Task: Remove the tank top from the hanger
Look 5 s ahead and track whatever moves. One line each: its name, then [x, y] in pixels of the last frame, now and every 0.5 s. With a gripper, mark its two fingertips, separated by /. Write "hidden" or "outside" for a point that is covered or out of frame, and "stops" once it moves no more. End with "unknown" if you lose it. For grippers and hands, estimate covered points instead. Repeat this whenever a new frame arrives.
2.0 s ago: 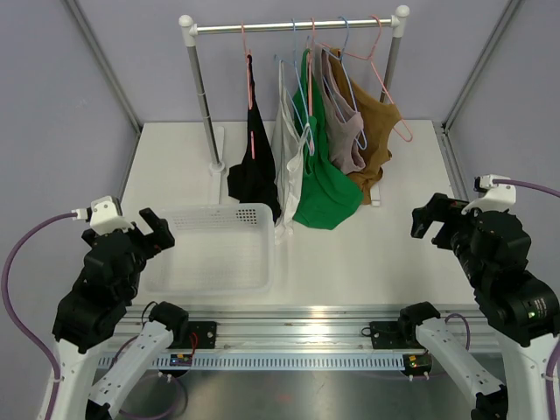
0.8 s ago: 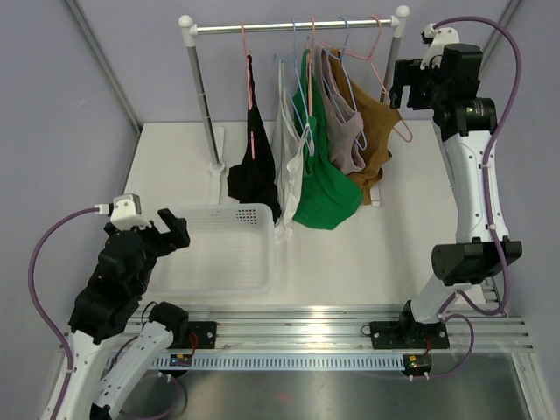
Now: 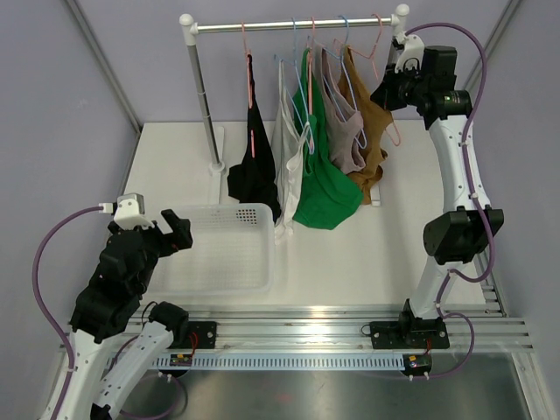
brown tank top: [364, 131] [368, 116] [386, 141] [386, 187] [386, 233] [385, 251] [383, 248] [371, 238] [383, 267] [359, 276] [352, 276]
pink wire hanger: [371, 77] [388, 68] [417, 94] [413, 147] [409, 199] [411, 224] [413, 224] [409, 218] [432, 177] [437, 134] [393, 129]
robot's left gripper: [154, 227]/[188, 220] [156, 226]/[190, 219] [161, 223]/[194, 217] [226, 191]/[257, 197] [323, 170]/[357, 190] [355, 167]/[377, 177] [361, 167]/[361, 167] [317, 157]/[317, 157] [338, 216]/[338, 216] [314, 235]/[314, 235] [287, 226]/[317, 240]
robot's right gripper: [373, 98]/[373, 98] [386, 83]/[386, 83] [417, 116]/[417, 116] [445, 182]/[445, 182] [413, 237]/[413, 237] [407, 244]/[408, 244] [410, 242]/[411, 242] [412, 252]/[412, 252] [424, 217]/[424, 217] [422, 166]/[422, 166] [390, 146]/[391, 146]

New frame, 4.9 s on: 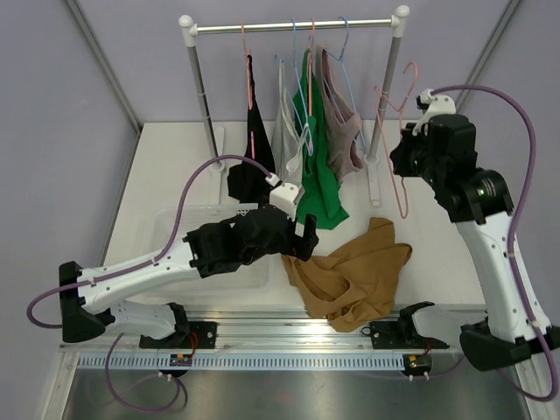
brown tank top: [352, 276] [352, 276] [352, 276] [352, 276] [352, 276] [348, 277] [307, 248] [263, 218] [235, 242] [220, 259] [220, 259]
pink wire hanger: [396, 136] [379, 77] [368, 84] [366, 85] [365, 86] [365, 86] [366, 85] stops
robot's left gripper: [287, 226]/[316, 239] [279, 231]/[307, 250] [280, 237]/[307, 257] [318, 250]/[345, 270] [355, 271]/[379, 292] [363, 288]/[363, 288] [348, 229]/[348, 229] [247, 178]/[247, 178] [213, 210]/[219, 210] [194, 217]/[227, 217] [167, 229]/[201, 231]
robot's right gripper: [394, 155]/[394, 155] [378, 94]/[378, 94] [363, 103]/[374, 102] [395, 101]/[435, 103] [403, 175]/[439, 170] [412, 198]/[447, 189] [412, 203]/[448, 194] [409, 199]/[444, 191] [387, 181]/[419, 175] [356, 125]/[381, 123] [344, 91]/[359, 89]

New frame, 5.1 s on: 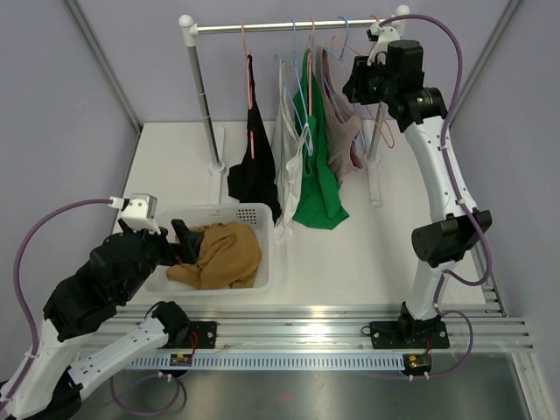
mauve tank top: [341, 125] [341, 123] [350, 119] [374, 152] [397, 174] [390, 238] [384, 245] [350, 232] [341, 247] [354, 284] [344, 283]
blue wire hanger: [342, 84] [346, 82] [360, 75] [392, 98] [431, 120] [407, 202] [404, 218] [372, 219] [375, 222] [398, 136] [399, 118]
green tank top: [318, 166] [318, 166] [318, 168] [318, 156] [312, 149] stops
robot's left gripper: [168, 230]/[202, 233] [172, 233]/[206, 236] [178, 229]/[212, 232] [219, 205]/[250, 214] [297, 169]/[329, 186] [338, 150]/[370, 174] [356, 170]/[357, 171] [281, 157]/[281, 157] [272, 171]/[273, 171] [332, 261]/[332, 261] [307, 249]/[309, 250]
robot's right gripper: [344, 91]/[355, 89] [347, 94]/[347, 94] [364, 80]/[364, 80] [397, 112]/[397, 112] [438, 136]/[438, 136] [416, 216]/[416, 216] [409, 224]/[409, 224] [387, 238]/[387, 238] [398, 249]/[398, 249] [398, 173]/[398, 173] [398, 134]/[398, 134]

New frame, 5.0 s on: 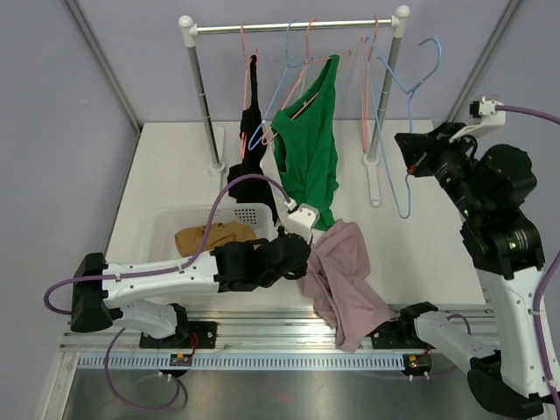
mauve tank top: [344, 283] [335, 275] [335, 275] [335, 275] [335, 275] [337, 278] [311, 256] [234, 212] [224, 248] [223, 242] [223, 241]
blue wire hanger: [399, 118] [372, 111] [362, 74] [359, 84] [356, 85] [352, 84] stops
robot's left gripper: [307, 249]/[309, 250] [287, 220]/[310, 226] [270, 228]/[301, 241] [256, 230]/[288, 243] [301, 242]/[329, 258] [318, 266]/[337, 278] [310, 244]/[311, 244] [221, 197]/[222, 197] [214, 252]/[215, 252] [187, 225]/[216, 211] [156, 226]/[191, 221]
robot's right gripper: [398, 134]/[398, 134] [374, 122]/[374, 122] [365, 78]/[365, 78] [353, 97]/[364, 99] [381, 122]/[417, 123] [379, 190]/[409, 179] [385, 200]/[416, 186] [385, 198]/[416, 185] [359, 167]/[386, 160] [325, 112]/[353, 113] [295, 79]/[315, 82]

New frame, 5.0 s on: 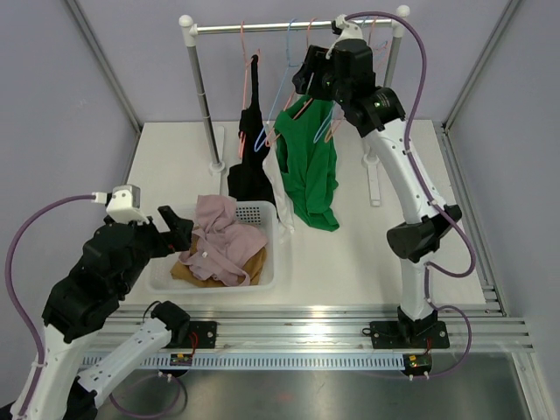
pink wire hanger: [359, 81] [360, 82] [364, 83] [370, 84] [369, 81] [368, 77] [369, 77] [369, 79] [368, 81] stops
green tank top: [310, 147] [318, 146] [321, 142] [328, 143] [349, 150] [366, 223] [372, 257] [372, 258] [371, 258] [363, 255] [349, 251]
pink wire hanger: [304, 85] [313, 86] [323, 86] [336, 76] [368, 94] [387, 189] [399, 232] [398, 231] [395, 229] [391, 223] [398, 208]
robot's left gripper: [156, 226]/[191, 221] [155, 235]/[191, 231] [161, 233]/[195, 230] [161, 233]/[196, 230] [172, 228]/[205, 228] [253, 196]/[282, 206] [319, 177]/[347, 188] [329, 181]/[355, 191] [339, 188]/[349, 192] [329, 187]/[329, 187] [279, 193]/[279, 193]
robot's right gripper: [295, 79]/[315, 82] [299, 89]/[312, 90] [319, 102]/[320, 102] [335, 87]/[336, 87] [369, 105]/[370, 104] [388, 205]/[389, 204] [396, 247]/[396, 247] [394, 246]/[395, 246] [391, 244]/[391, 244] [386, 242]/[387, 242] [395, 253]/[396, 252]

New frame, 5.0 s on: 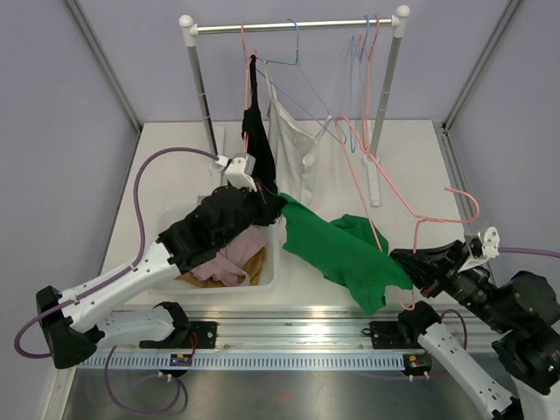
green tank top: [347, 251] [344, 271] [341, 271] [341, 271] [341, 271] [341, 271] [341, 271] [341, 271] [341, 271] [341, 272] [338, 277]
pink wire hanger: [398, 207] [408, 129] [401, 114] [391, 129] [391, 104] [386, 78] [380, 81] [375, 84] [370, 85] stops
robot's left gripper: [284, 199]/[284, 199] [304, 252]/[304, 252] [266, 229]/[299, 234] [218, 218]/[253, 222] [204, 237]/[237, 244] [207, 240]/[239, 248] [209, 238]/[241, 247] [214, 234]/[246, 242] [303, 241]/[332, 257] [332, 264]/[356, 281] [341, 271]/[342, 271]
robot's right gripper: [392, 249]/[393, 249] [384, 168]/[385, 168] [384, 155]/[384, 155] [387, 148]/[388, 148] [385, 130]/[386, 130] [381, 90]/[382, 90] [373, 106]/[374, 106] [378, 97]/[415, 99] [390, 177]/[423, 174] [391, 204]/[422, 196] [392, 211]/[423, 200]

